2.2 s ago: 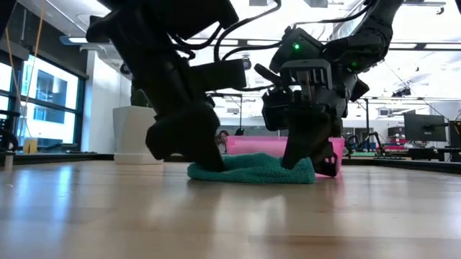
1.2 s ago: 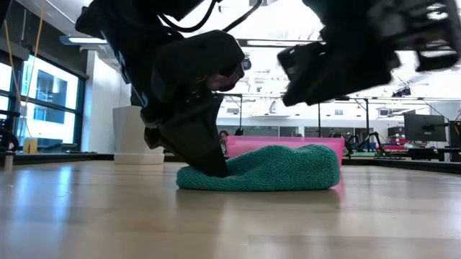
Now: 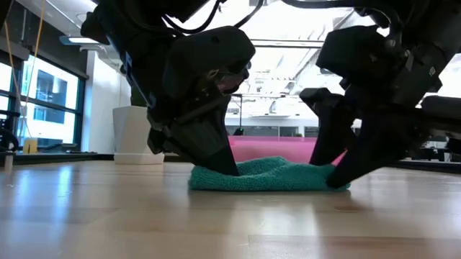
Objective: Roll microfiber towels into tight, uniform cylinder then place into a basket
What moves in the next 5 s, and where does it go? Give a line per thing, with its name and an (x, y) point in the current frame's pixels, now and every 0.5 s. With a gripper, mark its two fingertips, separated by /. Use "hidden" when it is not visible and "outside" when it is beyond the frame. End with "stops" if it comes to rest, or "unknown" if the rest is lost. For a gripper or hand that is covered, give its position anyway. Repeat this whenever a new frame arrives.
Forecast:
teal microfiber towel: (268, 176) (265, 176) (273, 175) (280, 172) (283, 168) (280, 167) (280, 168) (280, 168) (280, 170) (282, 171) (270, 171)
robot's left gripper: (229, 178)/(231, 177) (237, 175)/(238, 174) (236, 175)/(238, 174) (252, 114)/(253, 113) (246, 92)/(245, 93) (240, 145)/(239, 147) (229, 114)/(228, 114) (226, 136)/(214, 146) (224, 152)/(199, 160) (230, 167)/(222, 178) (211, 181)/(211, 179)
robot's right gripper: (329, 185)/(312, 174) (340, 198)/(316, 187) (325, 194)/(324, 193) (353, 193)/(352, 193) (330, 160)/(330, 160) (327, 159)/(327, 159) (332, 163)/(331, 166) (333, 166)/(333, 170) (333, 166)/(333, 170) (335, 166)/(334, 170) (332, 163)/(331, 167)

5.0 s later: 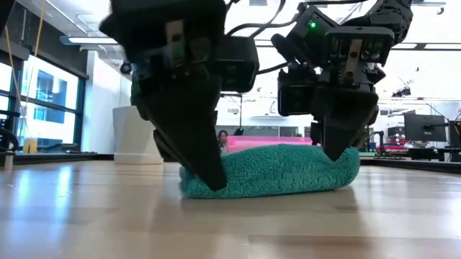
teal microfiber towel: (270, 171) (258, 164) (255, 162) (257, 164) (259, 165) (259, 166) (255, 169) (252, 167) (252, 166) (254, 163) (257, 166)
robot's left gripper: (211, 181)/(211, 179) (220, 159)/(220, 158) (191, 164)/(192, 164) (184, 185)/(185, 184) (184, 185)/(184, 185) (183, 185)/(183, 185) (182, 185)/(183, 185) (181, 185)/(182, 185) (186, 184)/(186, 184) stops
robot's right gripper: (332, 163)/(331, 167) (325, 169)/(323, 172) (318, 170)/(316, 173) (320, 125)/(307, 138) (322, 131)/(301, 123) (332, 126)/(310, 115) (331, 181)/(303, 162) (306, 183)/(282, 163) (304, 190)/(297, 184) (316, 175)/(290, 156) (372, 127)/(318, 113)

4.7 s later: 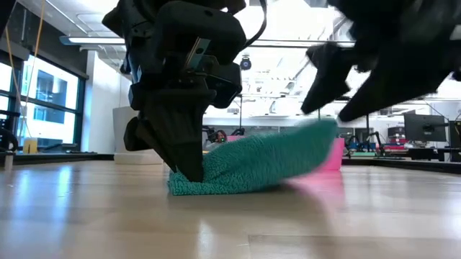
teal microfiber towel: (256, 161) (259, 169) (254, 169) (254, 169) (255, 170) (256, 166) (257, 165) (258, 169) (252, 172) (247, 165) (239, 153)
robot's left gripper: (187, 183)/(187, 183) (187, 182)/(188, 182) (187, 182)/(188, 182) (187, 182)/(188, 182) (188, 182)/(188, 182) (188, 182)/(188, 182) (188, 182)/(188, 181) (193, 180)/(194, 180) (197, 179)/(197, 178) (204, 162)/(205, 161) (201, 100)/(201, 99)
robot's right gripper: (335, 128)/(302, 117) (366, 178)/(311, 150) (326, 175)/(289, 149) (320, 157)/(288, 134) (348, 166)/(305, 142) (320, 184)/(289, 160) (332, 151)/(302, 133) (348, 166)/(309, 147) (318, 185)/(292, 166) (311, 200)/(305, 195) (316, 195)/(315, 195)

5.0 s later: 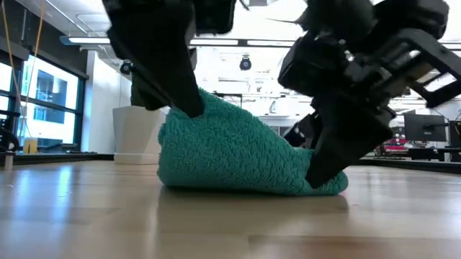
teal microfiber towel: (239, 153) (241, 151) (249, 161) (252, 165) (256, 170) (260, 170) (265, 169) (269, 168) (261, 172) (253, 177) (252, 178)
robot's left gripper: (201, 100)/(201, 99) (195, 102)/(194, 102) (160, 116)/(156, 114) (213, 72)/(202, 60) (208, 138)/(200, 144) (201, 174)/(193, 182) (191, 188)/(189, 191) (190, 191)/(190, 190) (195, 187)/(195, 186) (196, 180)/(196, 178) (194, 179)/(194, 174)
robot's right gripper: (316, 195)/(315, 195) (303, 178)/(303, 178) (309, 181)/(309, 182) (311, 184)/(311, 185) (311, 185)/(311, 186) (313, 186)/(312, 186) (320, 153)/(311, 168) (348, 87)/(308, 91) (348, 164)/(318, 149) (334, 203)/(312, 187) (331, 213)/(329, 213)

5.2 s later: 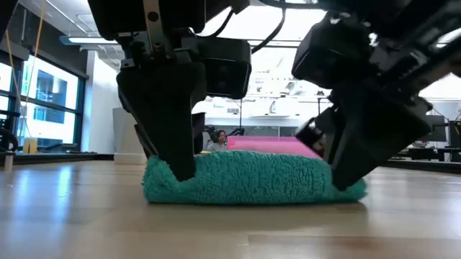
teal microfiber towel: (254, 178) (249, 163) (255, 166) (260, 168) (264, 169) (264, 169) (264, 169) (263, 168) (261, 169) (254, 178) (253, 178)
robot's left gripper: (189, 172)/(188, 165) (182, 127)/(180, 122) (180, 121)/(176, 120) (167, 126)/(157, 128) (192, 111)/(173, 109) (218, 162)/(212, 172) (179, 195)/(171, 196) (170, 194)/(170, 193) (184, 187)/(185, 186) (187, 188)/(189, 185) (191, 185)/(192, 182)
robot's right gripper: (349, 218)/(348, 218) (335, 194)/(335, 194) (324, 188)/(324, 188) (334, 187)/(334, 187) (339, 179)/(339, 179) (336, 177)/(336, 177) (336, 112)/(324, 139) (362, 74)/(321, 79) (392, 131)/(347, 121) (358, 190)/(325, 174) (355, 200)/(310, 180)

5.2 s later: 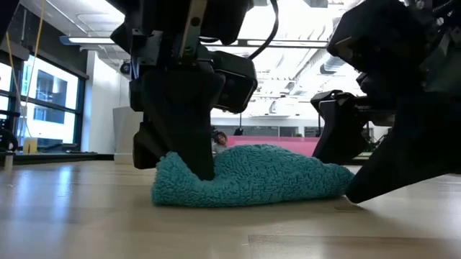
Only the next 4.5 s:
teal microfiber towel: (252, 178) (251, 178) (256, 176) (271, 172) (271, 170) (274, 170) (288, 175) (294, 178) (293, 174) (286, 170)
robot's left gripper: (202, 177)/(204, 172) (205, 172)/(207, 167) (206, 175)/(207, 167) (207, 147)/(209, 140) (207, 101)/(196, 94) (250, 114)/(245, 114) (270, 170)/(269, 177) (255, 206)/(252, 209) (268, 199)/(278, 194) (271, 197)/(289, 180)
robot's right gripper: (345, 198)/(308, 179) (337, 203)/(336, 202) (356, 216)/(355, 215) (372, 222)/(371, 222) (372, 220)/(371, 220) (377, 218)/(377, 219) (377, 212)/(377, 217) (396, 143)/(380, 177) (372, 91)/(336, 116) (386, 95)/(339, 90)

